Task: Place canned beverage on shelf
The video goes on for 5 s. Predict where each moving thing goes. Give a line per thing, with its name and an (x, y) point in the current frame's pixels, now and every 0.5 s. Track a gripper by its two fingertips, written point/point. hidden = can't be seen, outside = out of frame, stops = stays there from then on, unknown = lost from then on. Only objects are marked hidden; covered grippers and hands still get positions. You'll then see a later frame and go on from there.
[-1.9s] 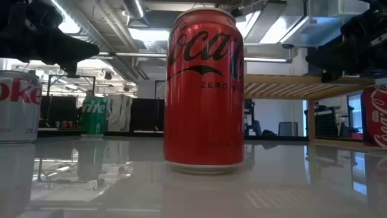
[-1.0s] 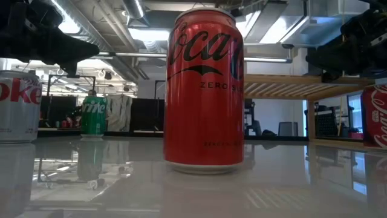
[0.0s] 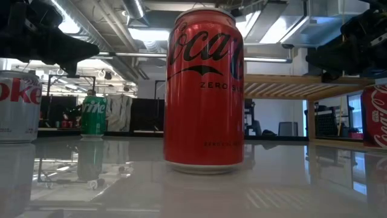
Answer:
robot's left gripper: (99, 50)/(97, 49) (100, 42)/(99, 41) (95, 8)/(94, 6) (91, 0)/outside stops
robot's right gripper: (307, 60)/(307, 60) (306, 59)/(306, 59) (306, 28)/(306, 28) (310, 41)/(310, 41) (340, 65)/(341, 65) (374, 61)/(376, 68) (365, 66)/(368, 71) outside outside (382, 80)/(382, 83) (381, 82)/(379, 86)

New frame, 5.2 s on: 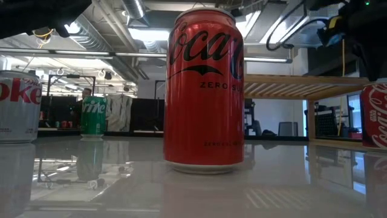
red Coca-Cola can with white lettering: (382, 114) (382, 115) (383, 115) (382, 115) (372, 101) (344, 64) (302, 14) (285, 12) (291, 32) (297, 53) (300, 62)
robot's right gripper: (372, 73)/(371, 80) (378, 84)/(376, 89) outside/(385, 99) outside/(384, 101) (381, 91)/(377, 94) (350, 39)/(349, 51) outside/(308, 4) (289, 8)/(294, 13) (295, 35)/(303, 37) (297, 52)/(304, 52) (296, 54)/(303, 55)

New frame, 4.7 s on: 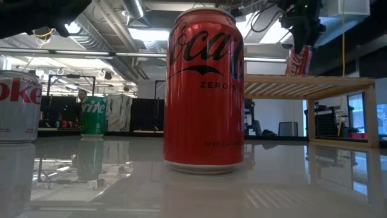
red Coca-Cola can with white lettering: (299, 61) (300, 62) (300, 64) (294, 66) stops
robot's right gripper: (297, 54)/(304, 55) (299, 57)/(305, 58) (299, 58)/(306, 60) (298, 57)/(305, 58) (291, 36)/(299, 39) (275, 47)/(281, 49) (279, 64)/(283, 61) (291, 65)/(293, 60) (297, 65)/(298, 59) (272, 68)/(275, 58) (280, 78)/(278, 65)

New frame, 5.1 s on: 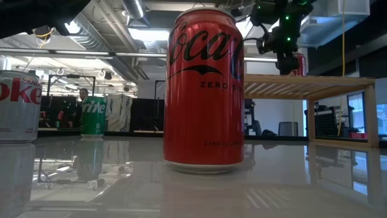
red Coca-Cola can with white lettering: (296, 67) (299, 67) (296, 67) (295, 67) (295, 67) (295, 67) (295, 67) (295, 67) (295, 67) (299, 65) (303, 64)
robot's left gripper: outside outside outside outside (112, 1)/outside (123, 8)/(123, 6) stops
robot's right gripper: (282, 78)/(280, 65) (287, 80)/(284, 67) (277, 78)/(276, 66) (257, 42)/(258, 43) (262, 22)/(267, 20) (279, 27)/(294, 21) (280, 46)/(297, 43) (281, 59)/(299, 56) (282, 68)/(299, 64) (287, 67)/(301, 62) (291, 61)/(306, 56)

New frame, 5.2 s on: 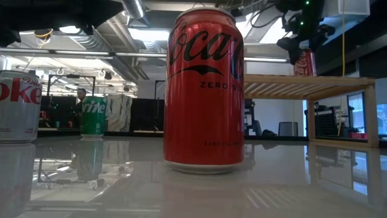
robot's left gripper: (123, 7)/(123, 6) (123, 7)/(123, 6) (123, 7)/(123, 6) (123, 7)/(123, 5) (130, 5)/(130, 4) (163, 27)/(163, 26) (171, 77)/(172, 76) (182, 104)/(183, 104) (194, 117)/(194, 117) (190, 113)/(190, 112) (200, 106)/(200, 106)
robot's right gripper: (291, 63)/(306, 57) (291, 66)/(306, 61) (290, 66)/(305, 60) (292, 56)/(308, 51) (281, 27)/(293, 30) (262, 30)/(264, 41) (265, 40)/(255, 54) (230, 107)/(231, 106) (227, 115)/(231, 109) (239, 109)/(240, 105) (224, 113)/(229, 108)

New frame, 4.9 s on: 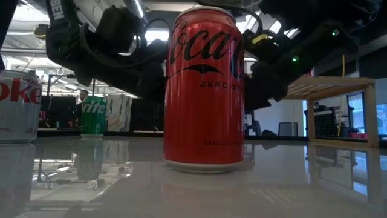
red Coca-Cola can with white lettering: hidden hidden hidden hidden hidden hidden hidden (250, 67) (284, 42) (319, 34) (336, 43)
robot's left gripper: (198, 105)/(198, 104) (200, 110)/(200, 110) (193, 106)/(193, 106) (192, 110)/(192, 110) stops
robot's right gripper: (224, 113)/(229, 108) (240, 115)/(243, 107) (241, 120)/(243, 115) (241, 114)/(243, 109) (228, 74)/(230, 76) (210, 84)/(215, 87) (212, 92)/(215, 92) (238, 51)/(237, 59) (282, 17)/(284, 22) (314, 19)/(319, 22) (324, 26)/(331, 28)

